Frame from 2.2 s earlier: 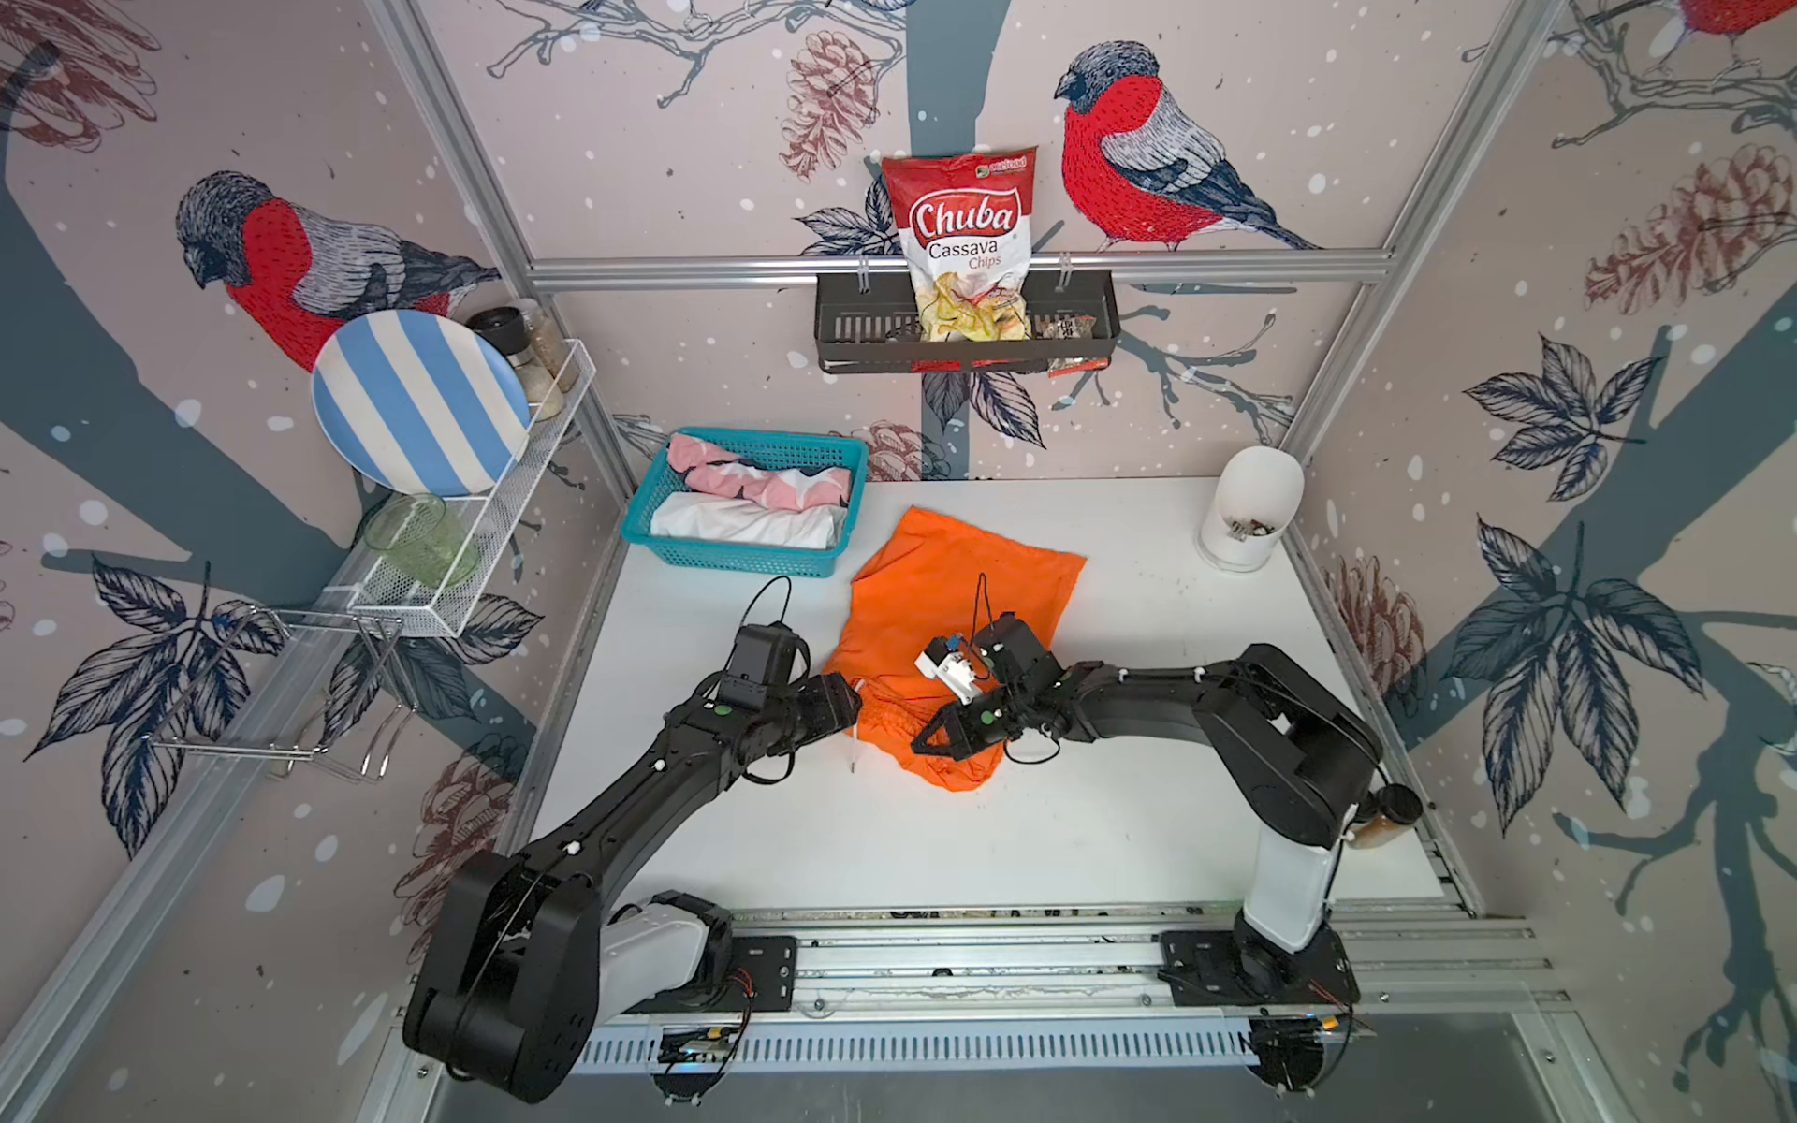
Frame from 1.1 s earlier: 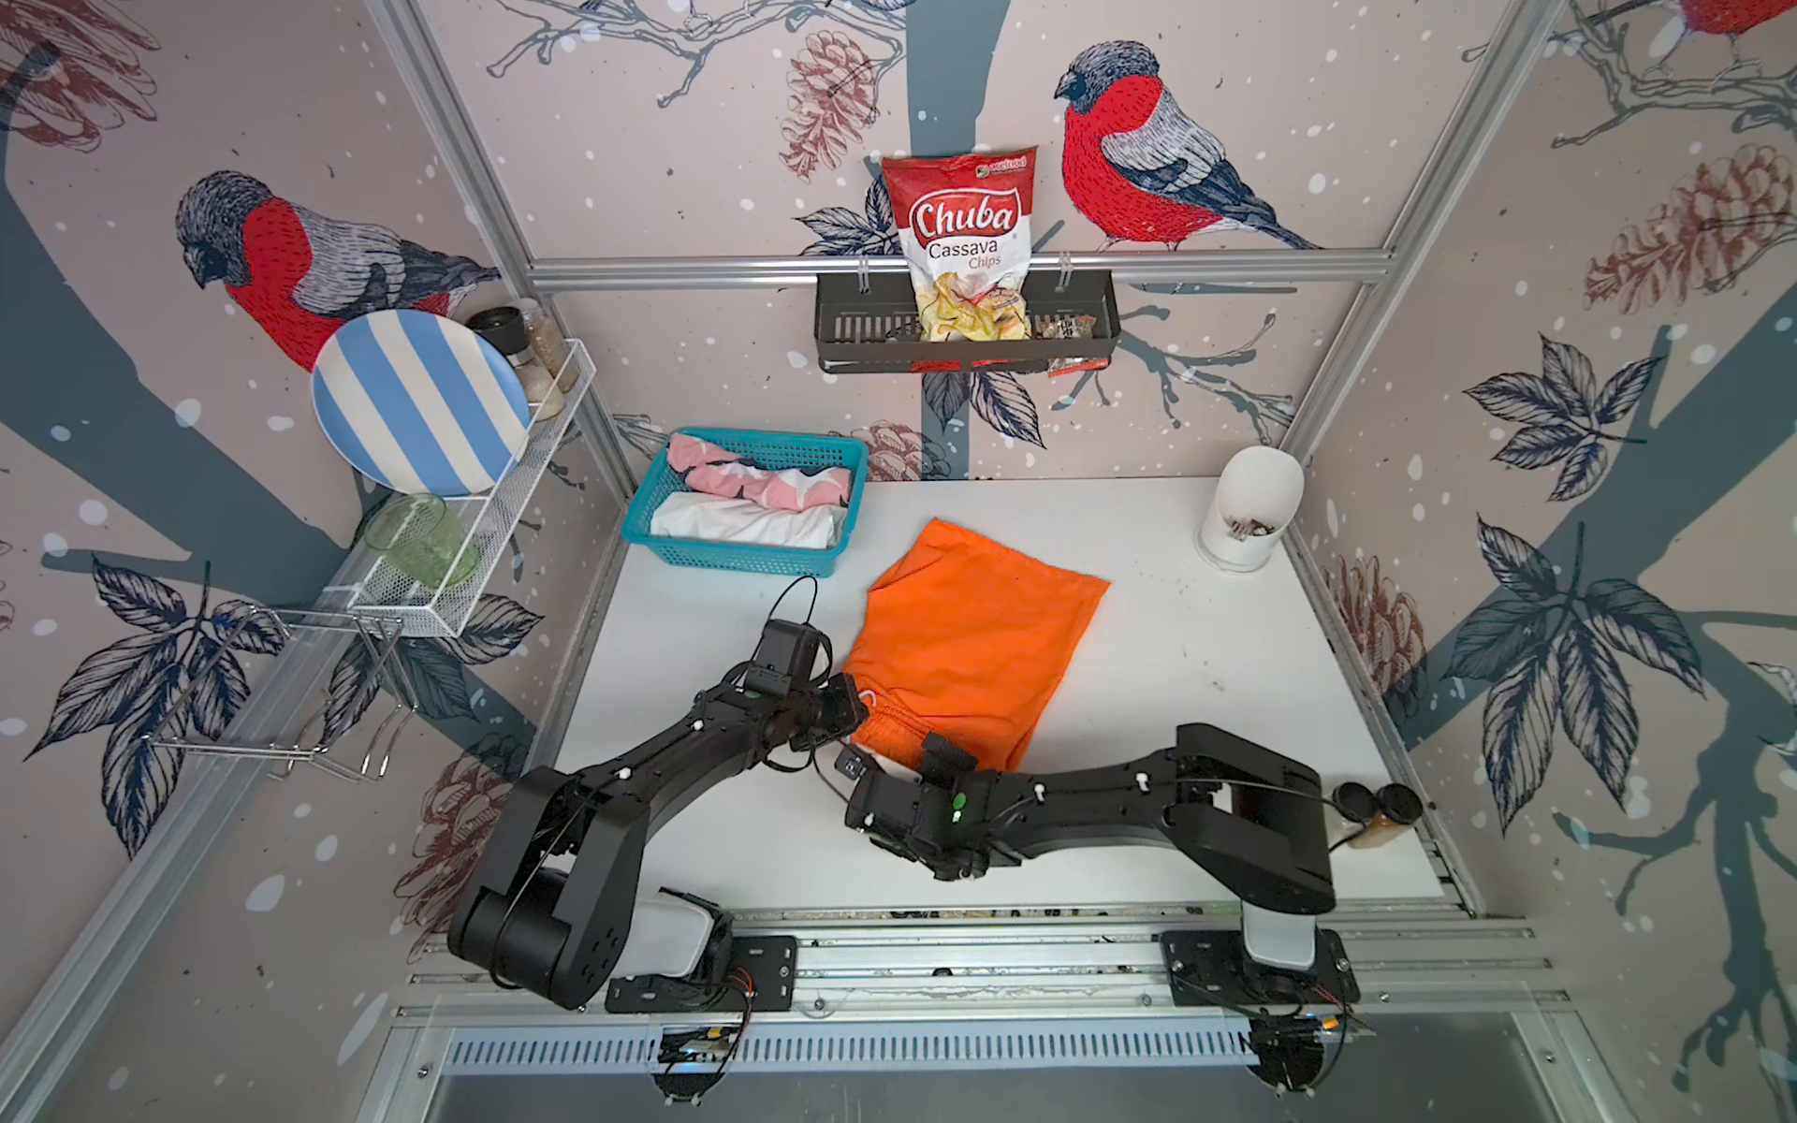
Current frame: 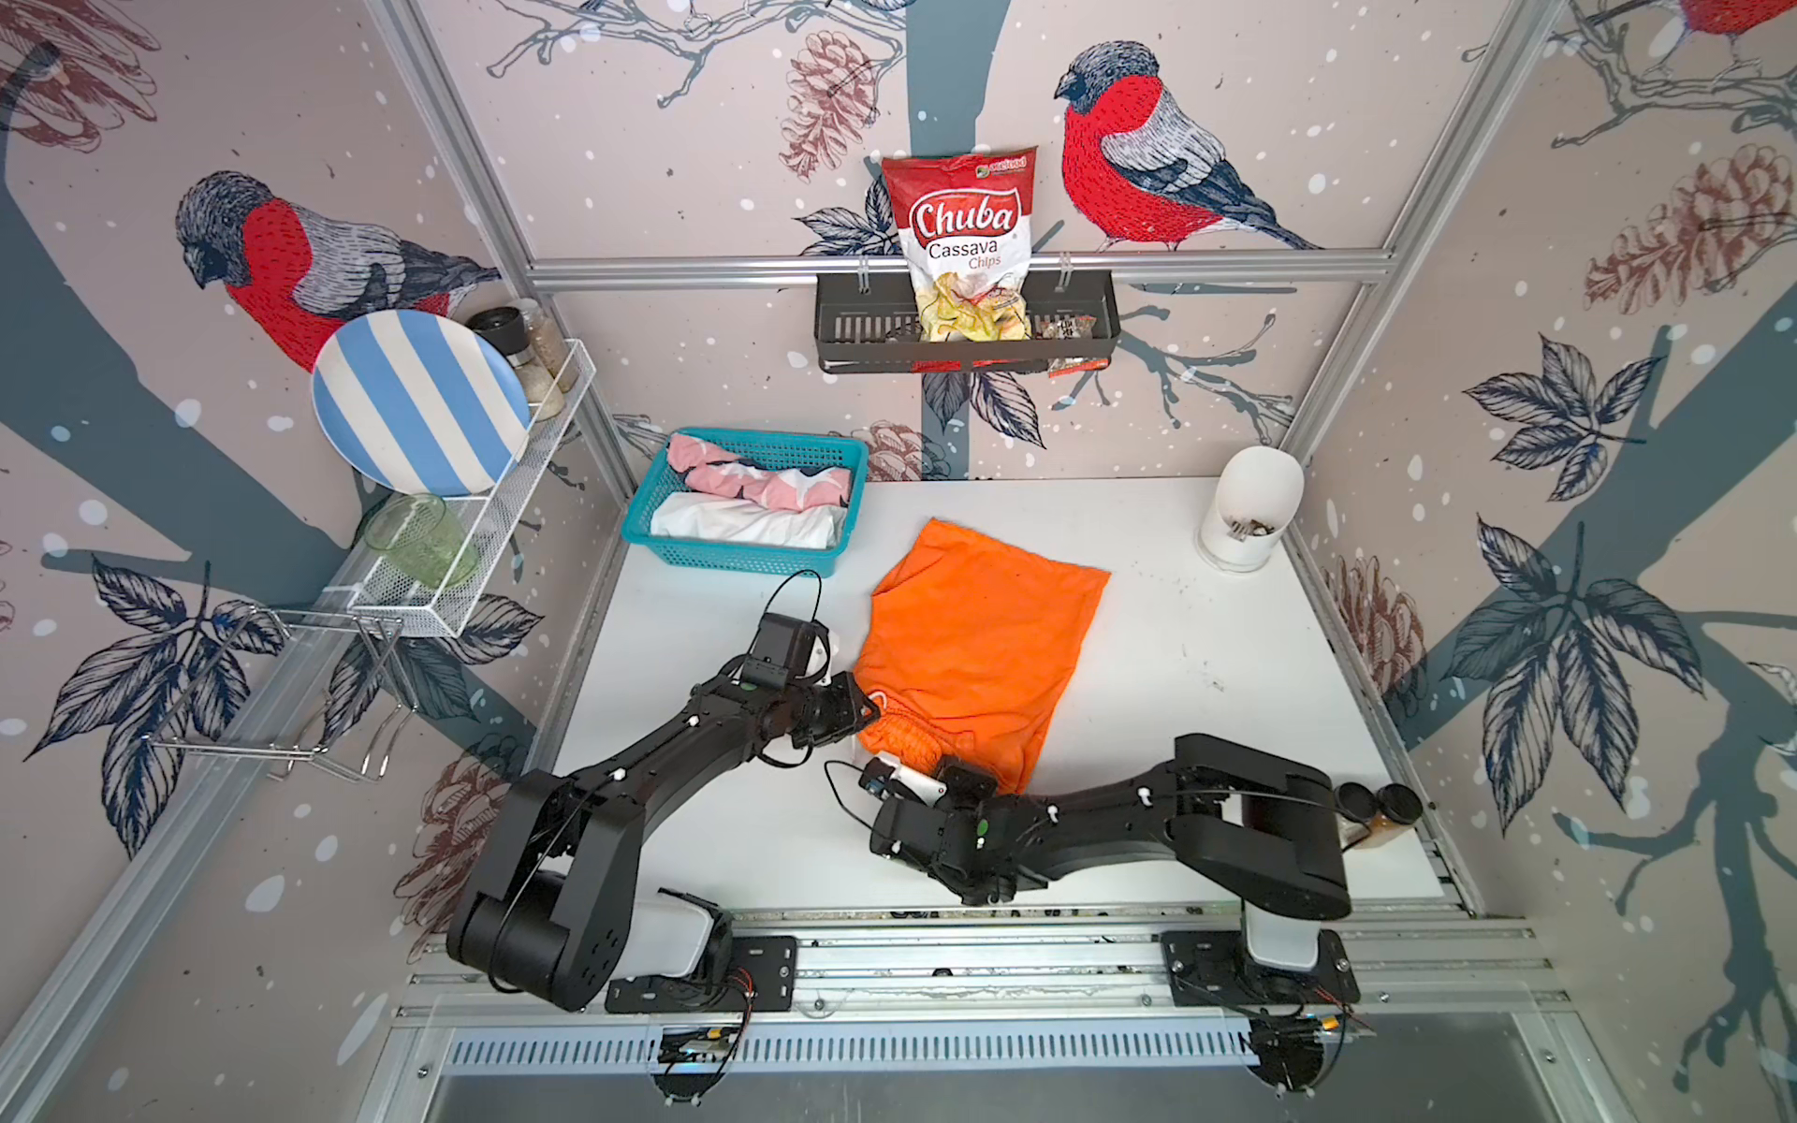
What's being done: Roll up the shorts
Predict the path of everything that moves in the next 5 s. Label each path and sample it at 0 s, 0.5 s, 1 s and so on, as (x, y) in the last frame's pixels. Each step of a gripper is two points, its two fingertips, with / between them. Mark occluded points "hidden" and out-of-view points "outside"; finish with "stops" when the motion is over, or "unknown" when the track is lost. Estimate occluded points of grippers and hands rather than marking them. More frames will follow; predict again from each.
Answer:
orange shorts: (974, 649) (972, 671) (976, 669) (981, 663) (981, 651) (968, 646) (961, 646) (959, 669) stops
robot's left gripper: (865, 717)/(878, 711) (821, 693)/(856, 681) (841, 709)/(882, 698) (854, 730)/(898, 713) (885, 710)/(890, 709) (868, 719)/(873, 718) (866, 719)/(871, 718) (852, 717)/(872, 712) (811, 703)/(850, 694) (828, 741)/(876, 725) (862, 727)/(868, 725)
robot's right gripper: (944, 763)/(945, 761) (915, 782)/(918, 779) (931, 766)/(933, 767) (935, 769)/(937, 770) (947, 742)/(965, 738) (916, 758)/(959, 714) (924, 780)/(946, 736) (926, 780)/(929, 775) (909, 789)/(913, 788) (915, 785)/(918, 786) (919, 754)/(940, 751)

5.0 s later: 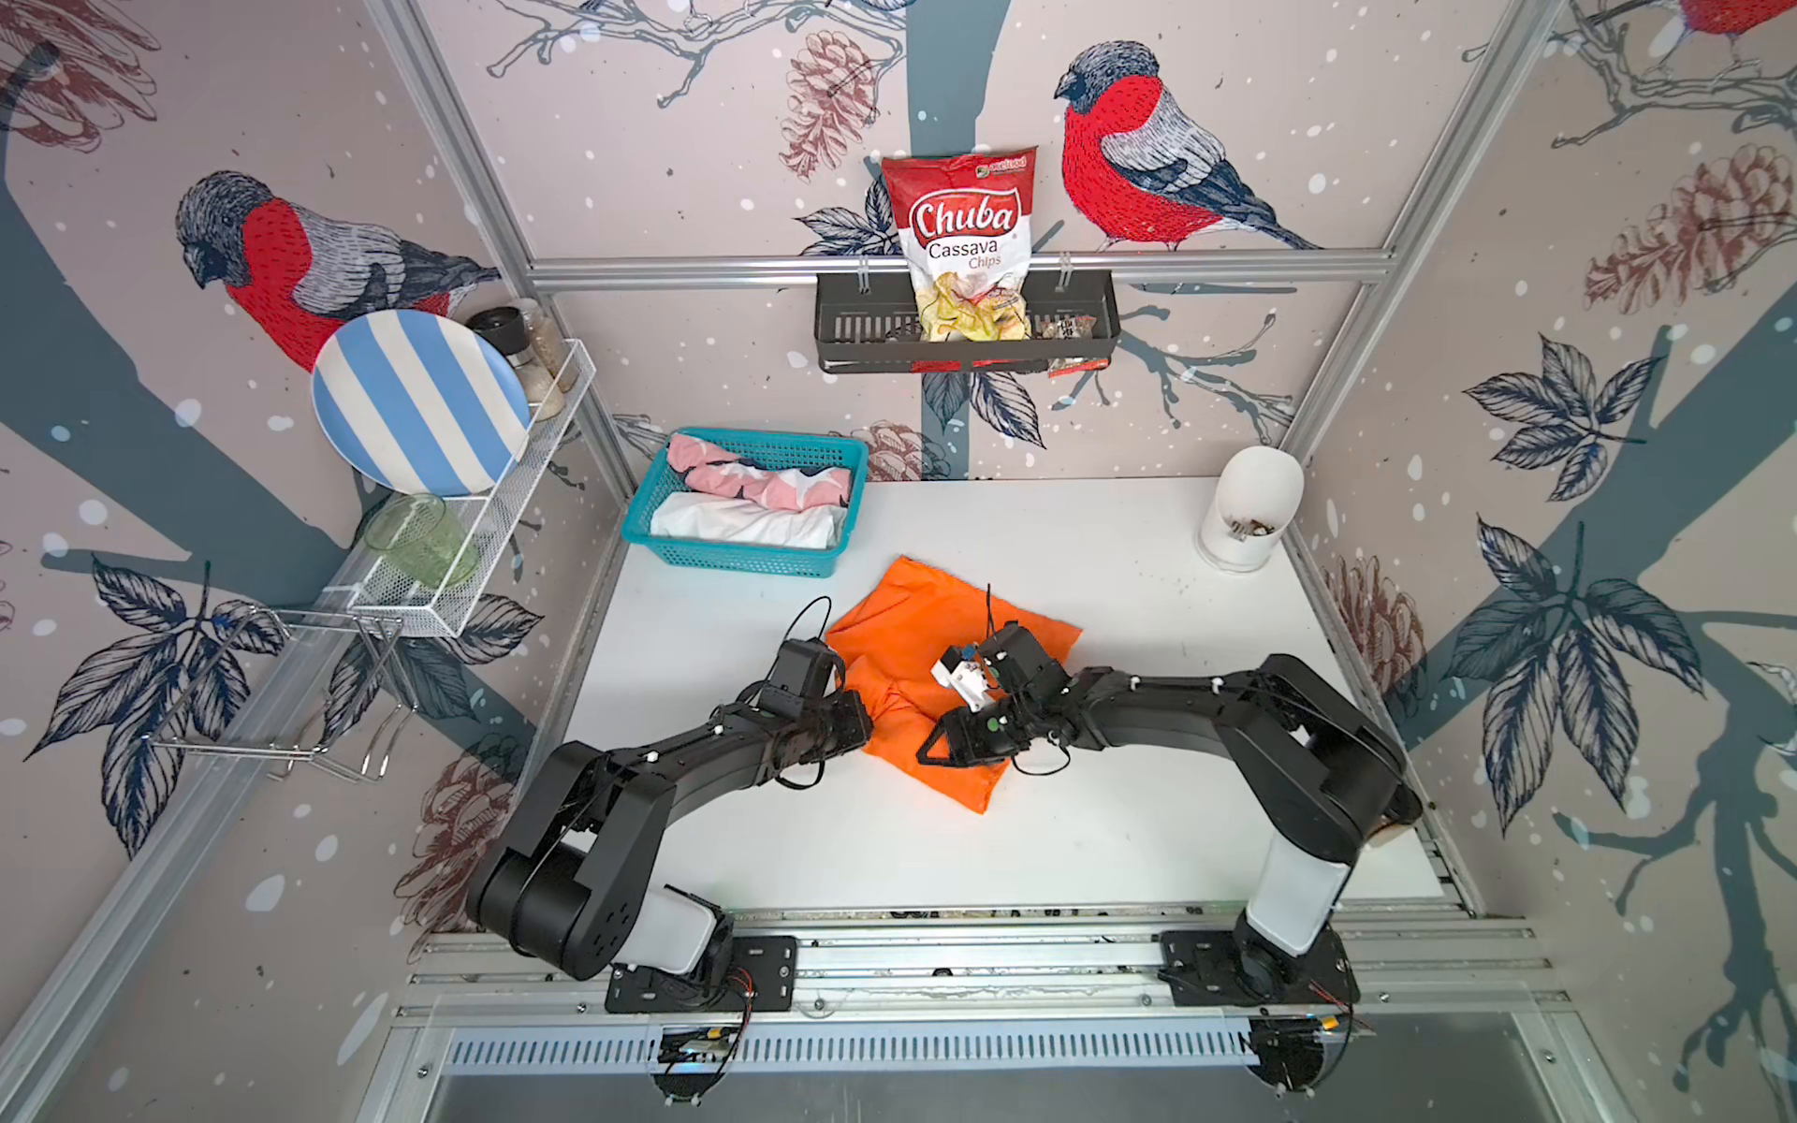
orange shorts: (946, 674) (946, 674) (944, 674) (936, 669) (933, 668) (965, 696) (976, 715) (965, 714) stops
robot's left gripper: (862, 728)/(869, 725) (858, 728)/(864, 725) (858, 728)/(865, 725) (856, 734)/(863, 731) (851, 738)/(859, 736) (874, 721)/(884, 718) (826, 691)/(871, 684) (851, 704)/(891, 700) (850, 723)/(868, 721) stops
robot's right gripper: (919, 758)/(938, 756) (890, 761)/(934, 718) (916, 798)/(945, 742) (948, 776)/(971, 730) (930, 752)/(931, 751) (942, 816)/(944, 813) (925, 807)/(928, 805) (948, 816)/(950, 817) (923, 768)/(956, 753) (897, 822)/(938, 762) (940, 799)/(947, 786)

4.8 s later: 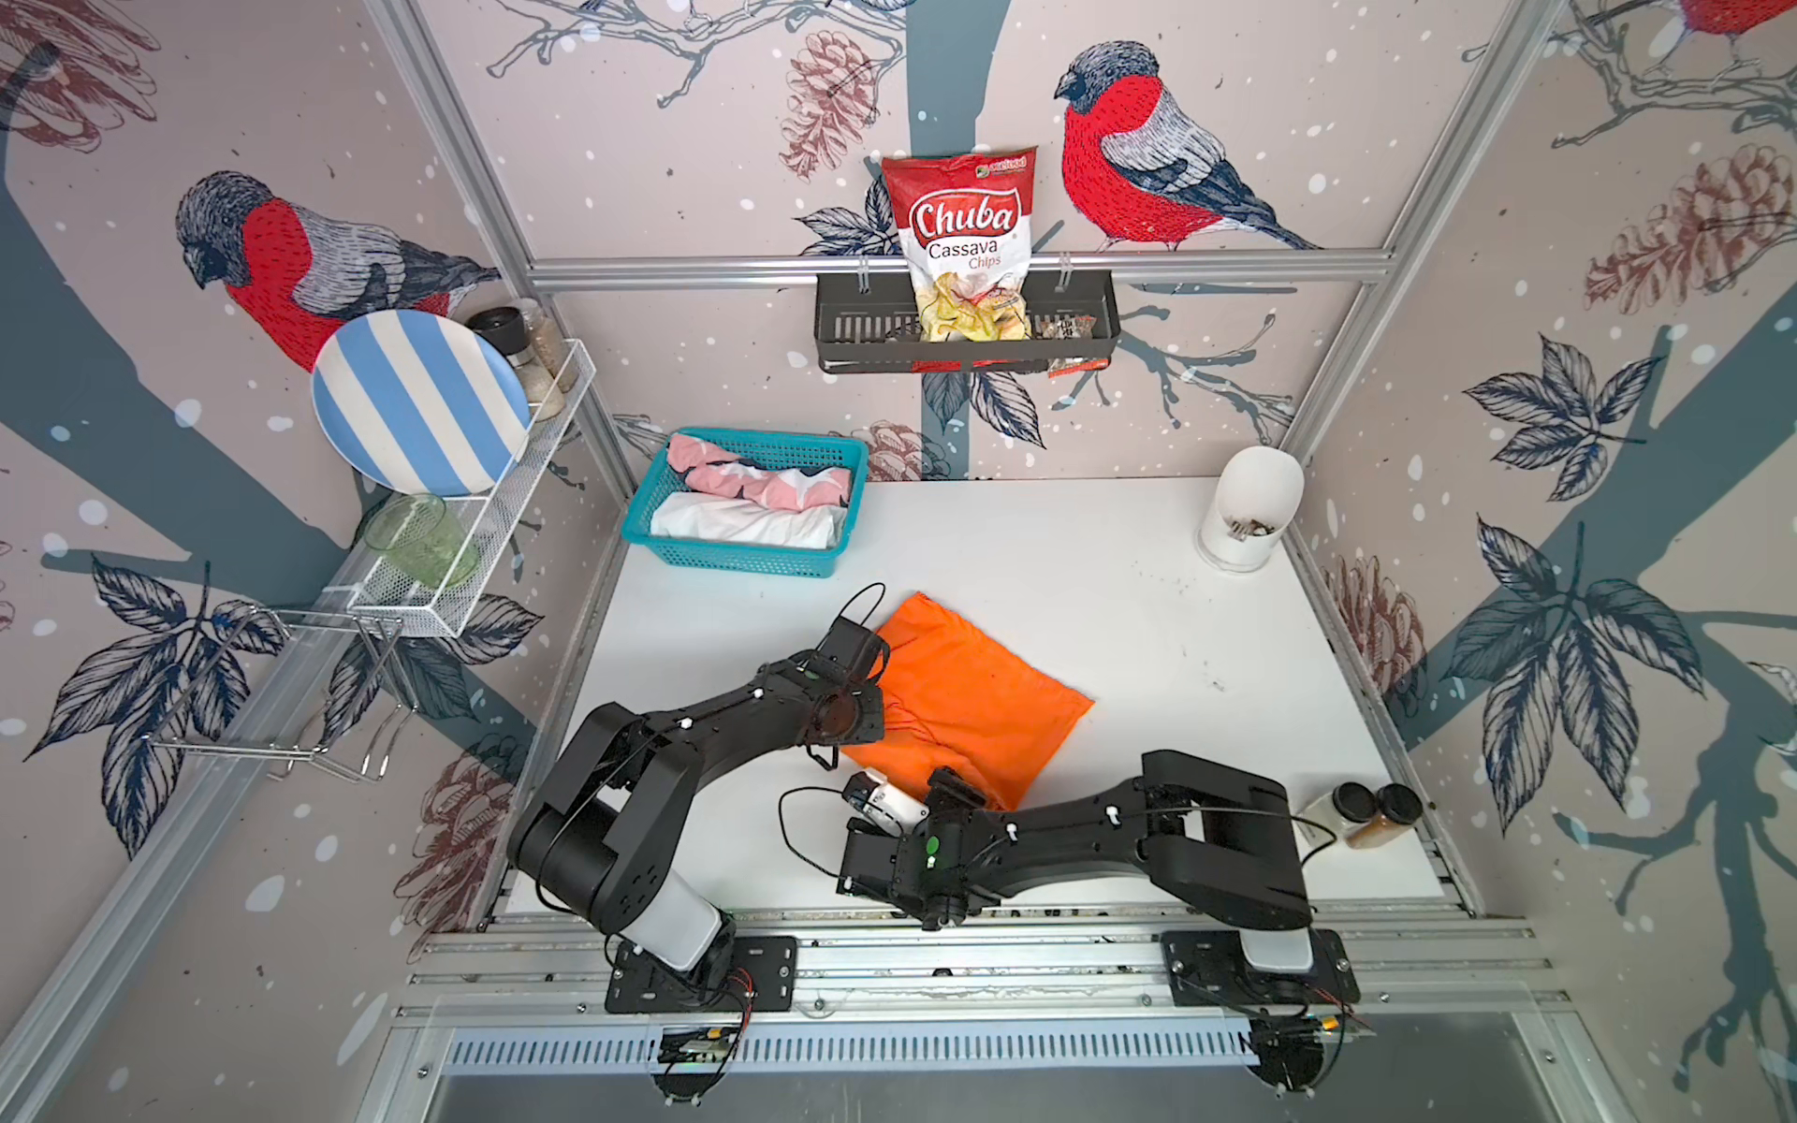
robot's left gripper: (851, 725)/(869, 723) (841, 695)/(882, 693) (798, 684)/(848, 675) (847, 718)/(892, 701) (867, 708)/(880, 705) (867, 708)/(880, 705) (856, 702)/(881, 696) (834, 675)/(874, 665) (851, 684)/(893, 676) (872, 693)/(909, 687) (876, 696)/(909, 691)
robot's right gripper: (925, 816)/(949, 774) (919, 804)/(922, 800) (913, 800)/(916, 800) (924, 792)/(927, 793) (908, 772)/(946, 759) (894, 800)/(941, 754) (938, 790)/(945, 783) (932, 788)/(938, 786) (935, 786)/(940, 787) (938, 790)/(952, 792) (938, 757)/(990, 735)

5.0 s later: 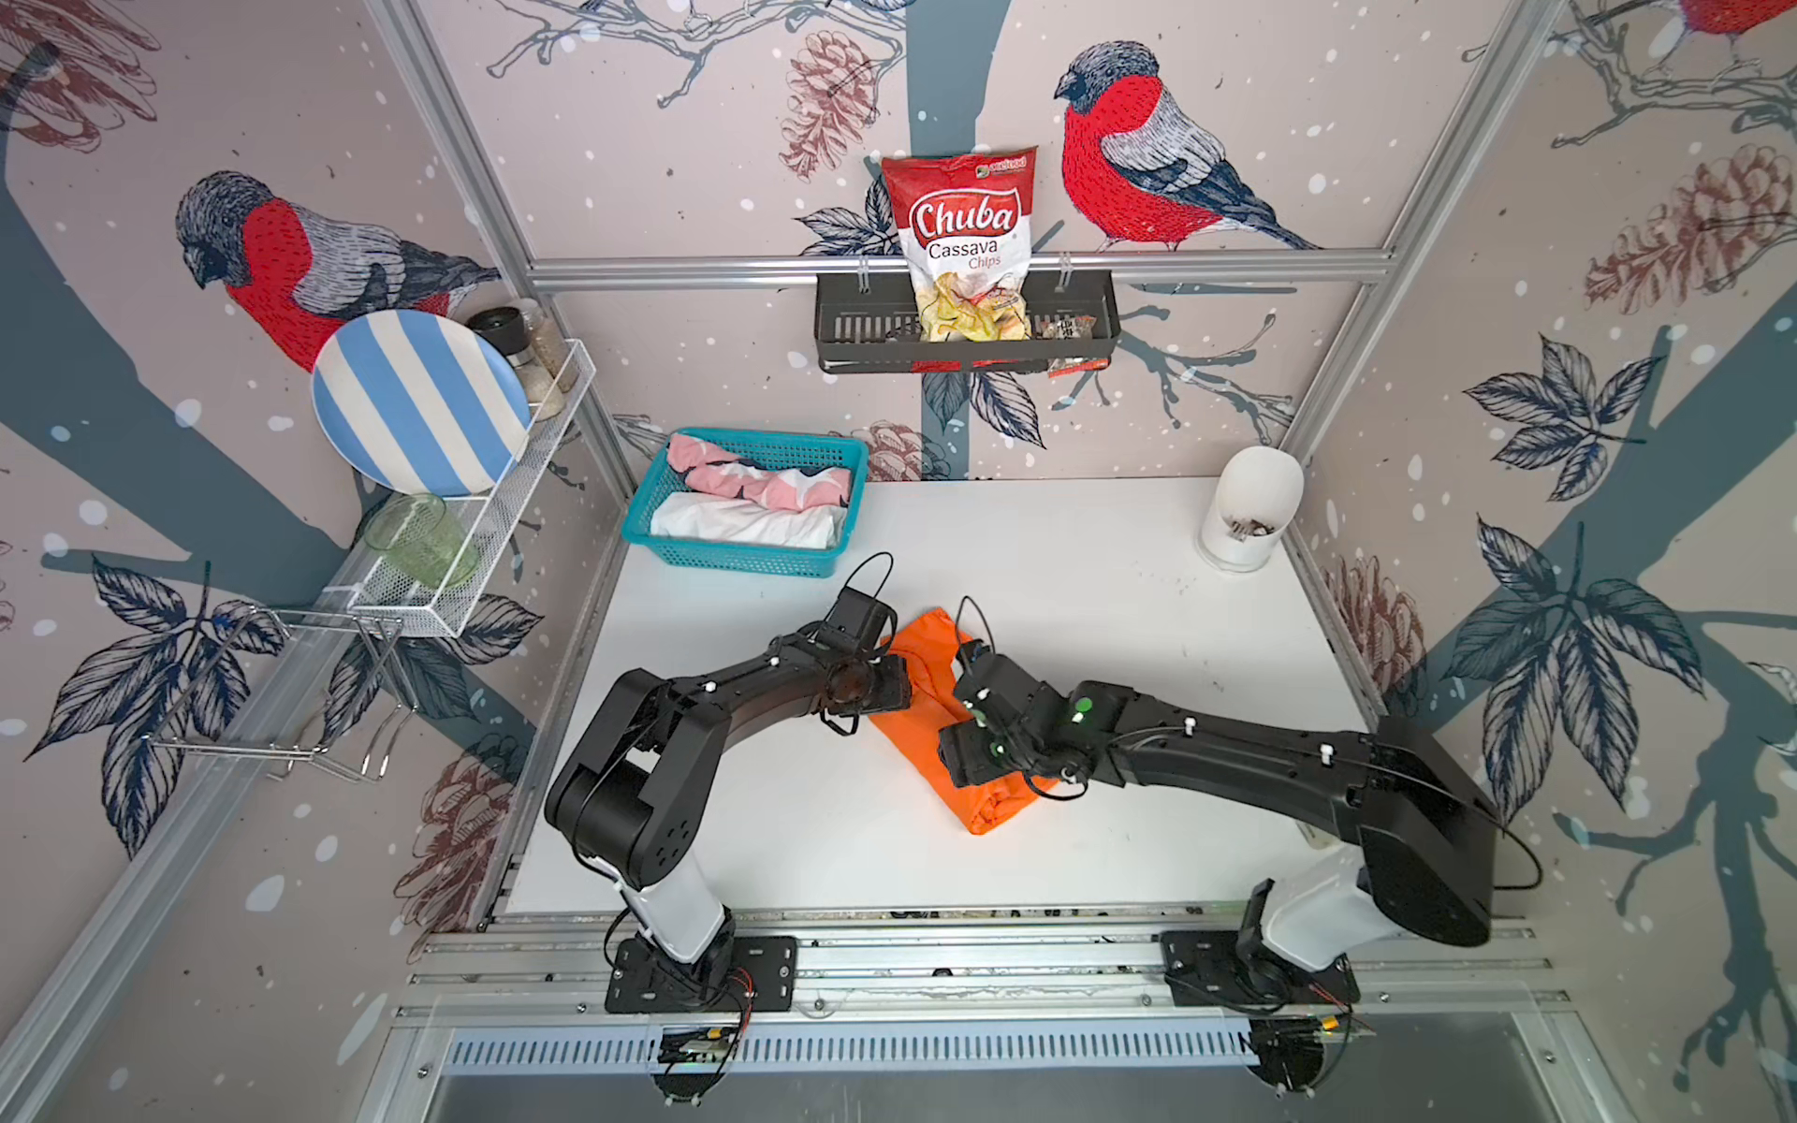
orange shorts: (960, 719) (966, 713) (966, 719) (963, 738) (977, 738) (983, 730) (988, 733) (993, 728) stops
robot's left gripper: (875, 696)/(909, 691) (876, 694)/(910, 690) (867, 685)/(908, 680) (841, 661)/(887, 655) (890, 675)/(932, 672) (890, 675)/(932, 673) (890, 677)/(931, 675) (881, 643)/(929, 640) (908, 673)/(954, 663) (943, 695)/(991, 678) (952, 715)/(1001, 693)
robot's right gripper: (940, 755)/(991, 736) (929, 809)/(975, 763) (960, 792)/(970, 782) (946, 797)/(953, 798) (980, 783)/(997, 793) (962, 754)/(1021, 736) (963, 804)/(1023, 761) (973, 807)/(990, 801) (1011, 788)/(1018, 795) stops

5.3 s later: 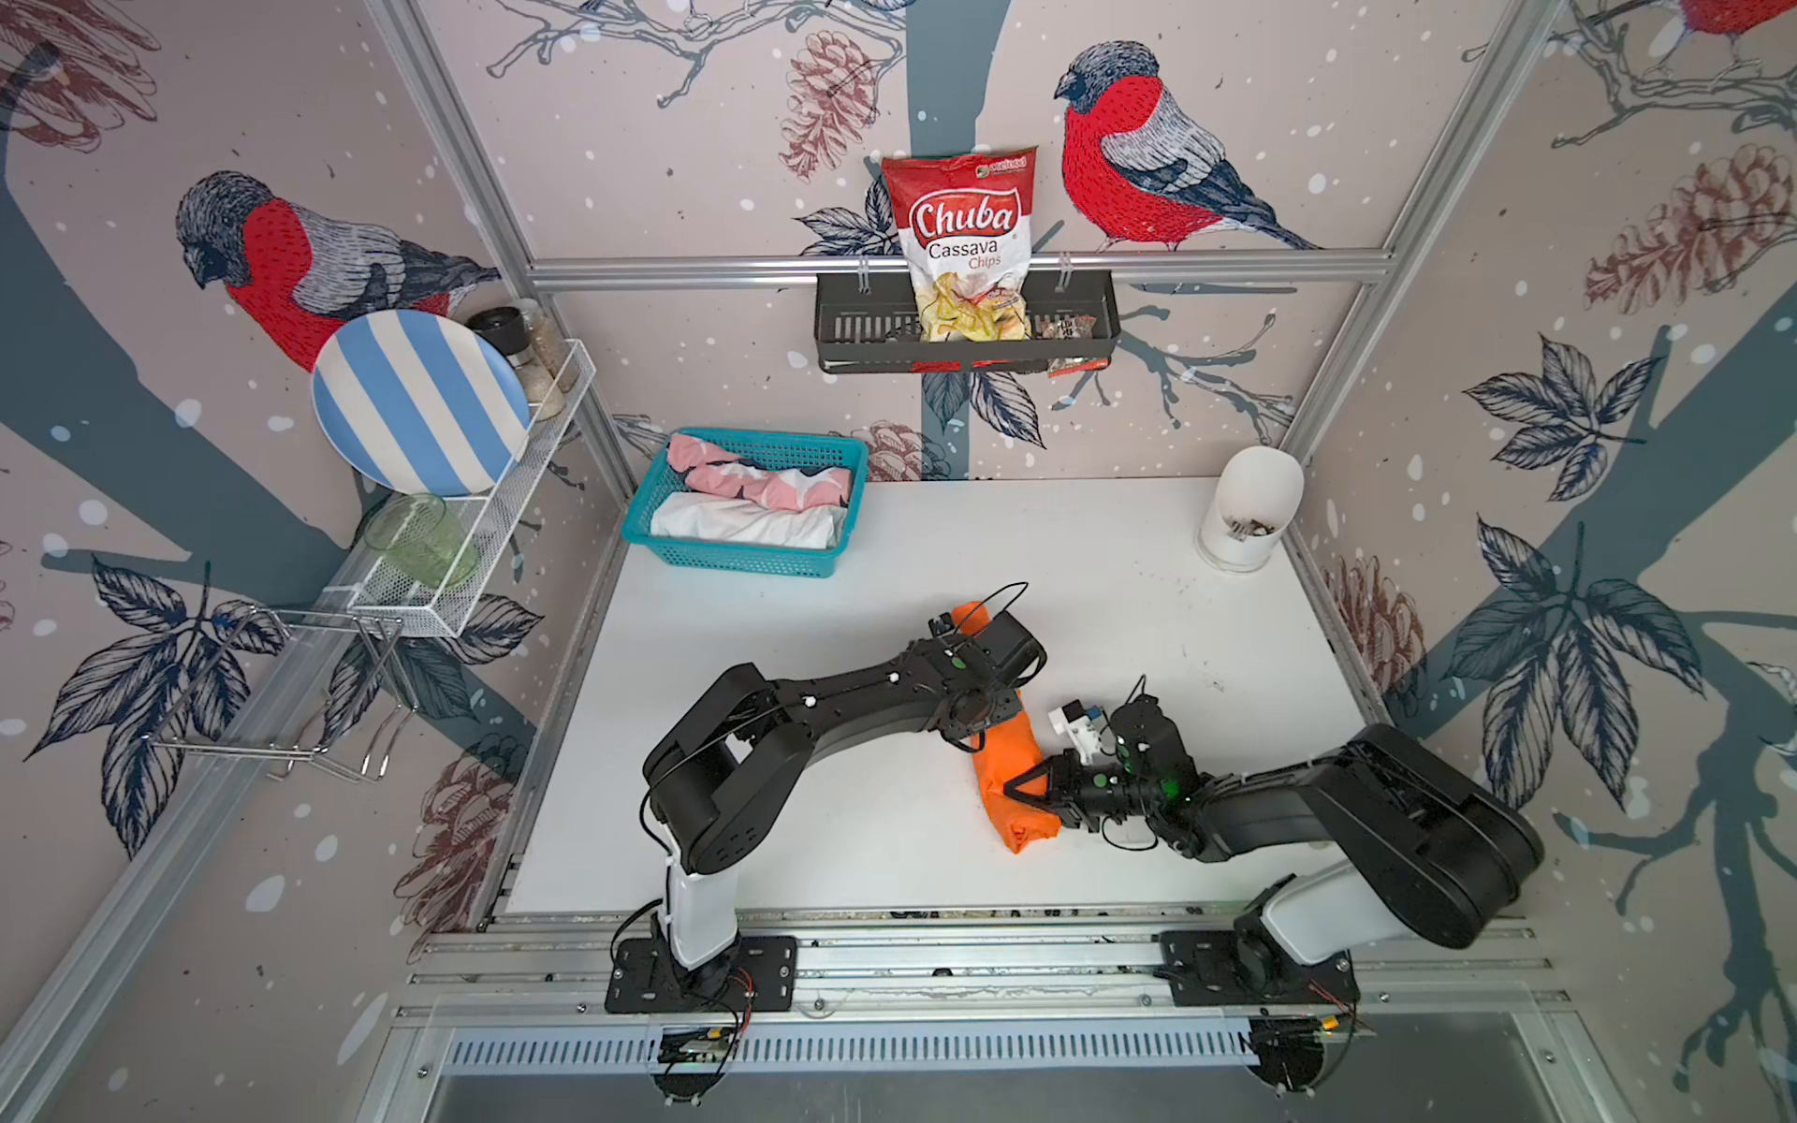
orange shorts: (1002, 727) (904, 603) (831, 491) (830, 435) (848, 427) (855, 459) (803, 473) (754, 487) (738, 503) stops
robot's left gripper: (974, 711)/(997, 701) (941, 623)/(942, 622) (786, 470)/(788, 469) (807, 397)/(808, 395) (847, 371)/(847, 370) (837, 443)/(837, 442) (763, 453)/(763, 452) (732, 484)/(732, 483) (709, 515)/(714, 490) (710, 532)/(715, 486) (774, 483)/(787, 444)
robot's right gripper: (1006, 791)/(1012, 797) (1022, 739)/(1048, 761) (1055, 725)/(1086, 751) (1051, 729)/(1084, 756) (1043, 734)/(1078, 761) (1040, 738)/(1077, 765) (1029, 743)/(1067, 768) (1020, 743)/(1059, 766) (1022, 741)/(1062, 763) stops

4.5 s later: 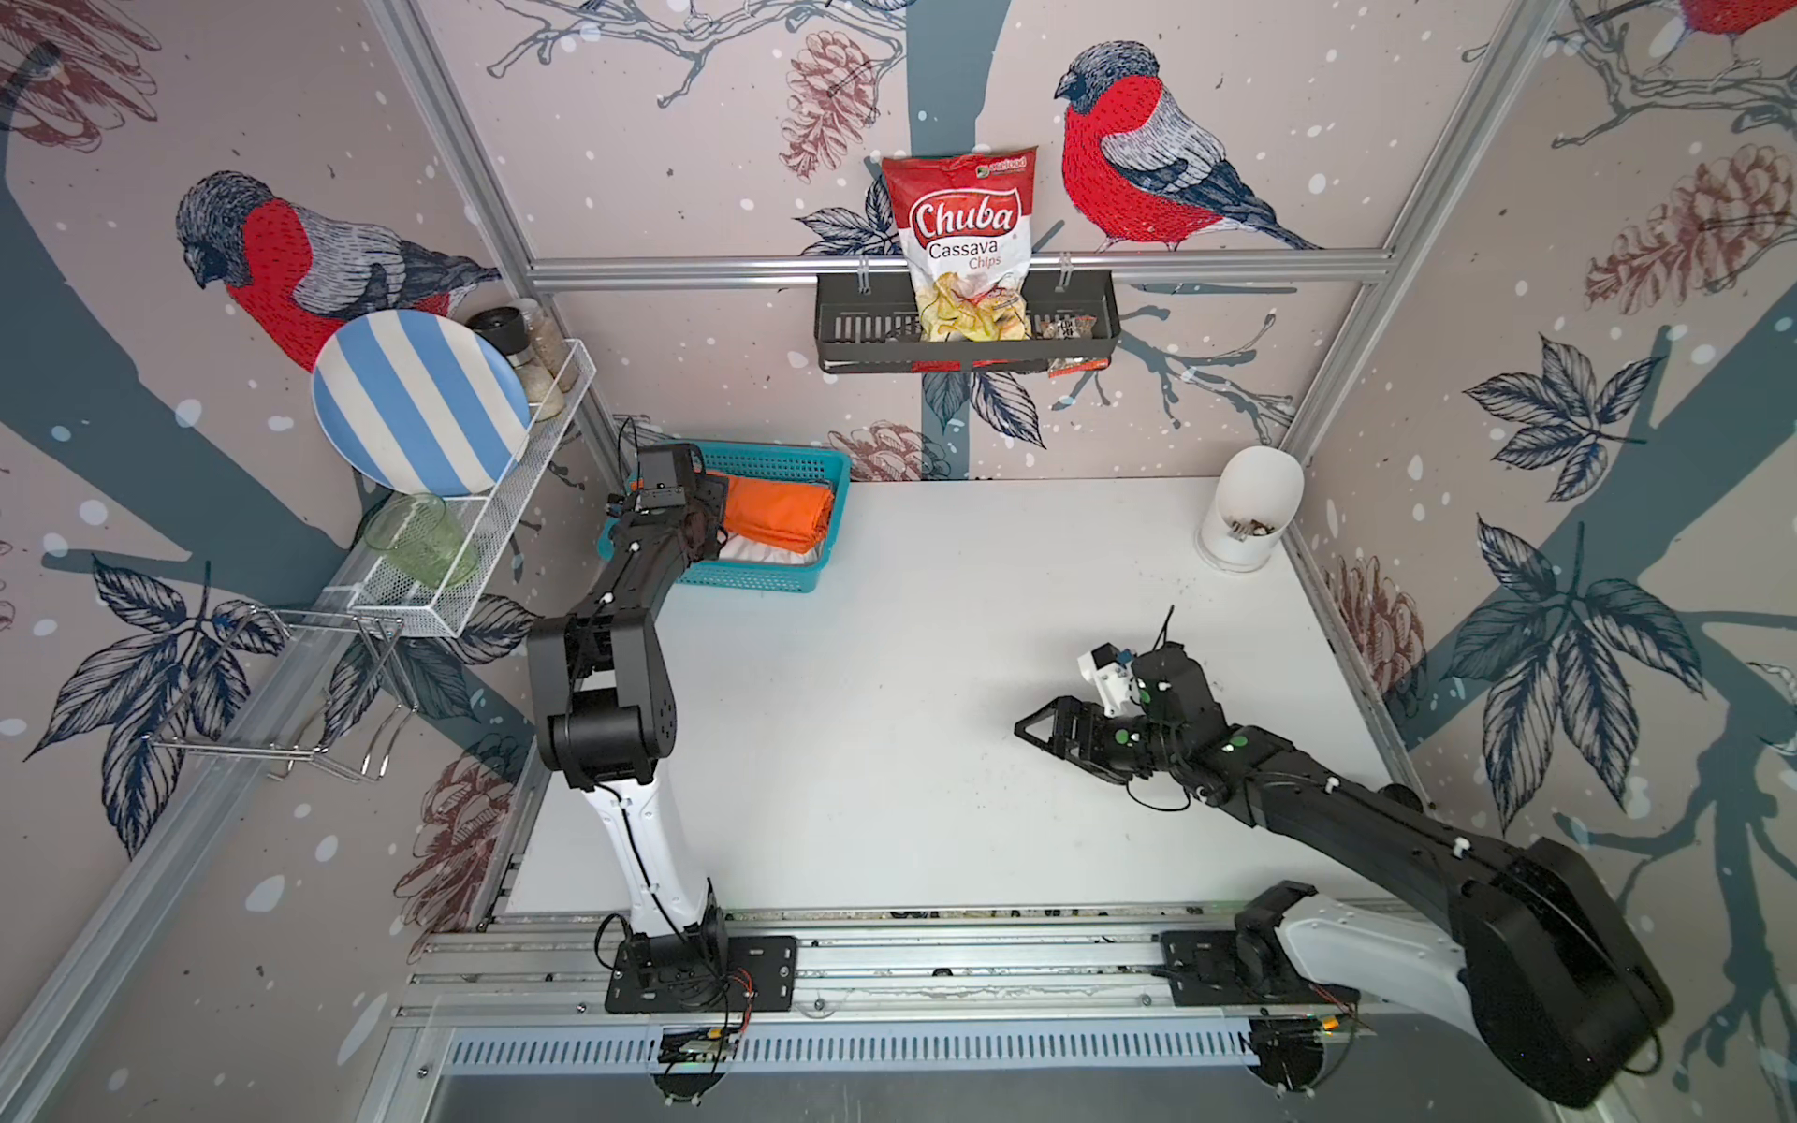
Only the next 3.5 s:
robot's left gripper: (710, 532)/(716, 486) (774, 483)/(787, 444) (811, 513)/(827, 479) (711, 463)/(739, 431) (682, 526)/(713, 498) (674, 537)/(727, 499) (651, 670)/(712, 638) (687, 630)/(750, 618)
robot's right gripper: (1017, 730)/(1058, 750) (1014, 733)/(1055, 752) (1016, 741)/(1058, 760) (1008, 735)/(1051, 752) (999, 725)/(1043, 738) (1132, 615)/(1197, 633) (1206, 639)/(1277, 664) (1203, 622)/(1273, 642)

